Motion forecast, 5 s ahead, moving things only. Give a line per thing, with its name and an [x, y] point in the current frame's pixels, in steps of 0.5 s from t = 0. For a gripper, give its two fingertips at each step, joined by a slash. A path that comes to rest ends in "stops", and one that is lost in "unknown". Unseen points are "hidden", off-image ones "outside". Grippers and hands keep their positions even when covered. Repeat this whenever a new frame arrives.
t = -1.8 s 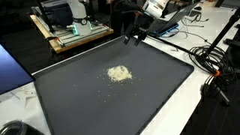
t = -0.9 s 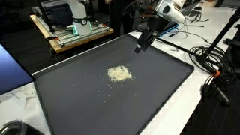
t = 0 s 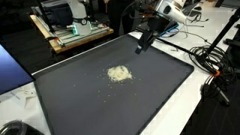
gripper: [137, 53]/[143, 51] [137, 53]/[143, 51] [136, 53]/[143, 51] [136, 59]/[142, 54] [133, 65]/[137, 56] [128, 72]/[131, 59] [121, 77]/[124, 63] [115, 82]/[119, 67] [106, 86]/[113, 72] [102, 75]/[111, 62] [98, 65]/[109, 55]

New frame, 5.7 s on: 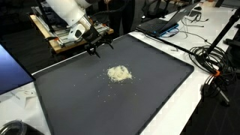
gripper: [100, 57]/[112, 49] [106, 48]/[120, 42] [108, 45]/[122, 41] [115, 36]/[129, 34] [126, 34]/[135, 33] [132, 52]/[139, 48] [128, 71]/[136, 64] [125, 79]/[133, 71] [123, 80]/[131, 73] [122, 81]/[129, 73] [121, 82]/[127, 73]

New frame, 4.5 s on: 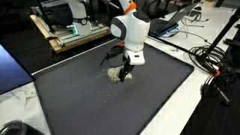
gripper: [122, 81]/[129, 73] [121, 82]/[127, 73] [121, 81]/[127, 73] [122, 79]/[126, 73] [124, 76]/[124, 75] [123, 74]/[123, 74] [123, 73]/[124, 73] [123, 73]/[124, 73] [123, 74]/[124, 72] [122, 72]/[127, 65] [129, 59]/[133, 54]

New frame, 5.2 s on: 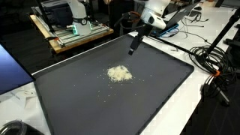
gripper: [130, 55]/[134, 50] [134, 53]/[137, 51] [137, 61]/[140, 58] [135, 64]/[141, 61] [129, 58]/[136, 56] [121, 55]/[130, 51] [114, 57]/[124, 52] [121, 56]/[130, 47] [100, 60]/[110, 49] [98, 64]/[109, 52] [100, 72]/[111, 59]

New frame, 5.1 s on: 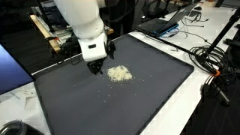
gripper: [100, 73]/[111, 60] [110, 73]/[119, 60] [119, 68]/[128, 57] [125, 68]/[135, 59] [129, 65]/[140, 60] [131, 69]/[142, 64] [127, 73]/[138, 67] [118, 72]/[128, 64] [112, 69]/[120, 62] [111, 68]/[120, 61] [112, 70]/[120, 63]

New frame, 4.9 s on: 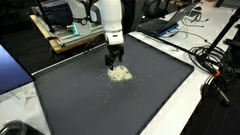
gripper: [112, 70]/[120, 62] [113, 73]/[121, 65] [114, 74]/[120, 67] [115, 74]/[119, 69] [118, 72]/[118, 72] [118, 72]/[118, 72] [118, 72]/[118, 72] [117, 73]/[118, 72] [113, 74]/[117, 68] [112, 64]/[119, 58] [117, 55]/[125, 51]

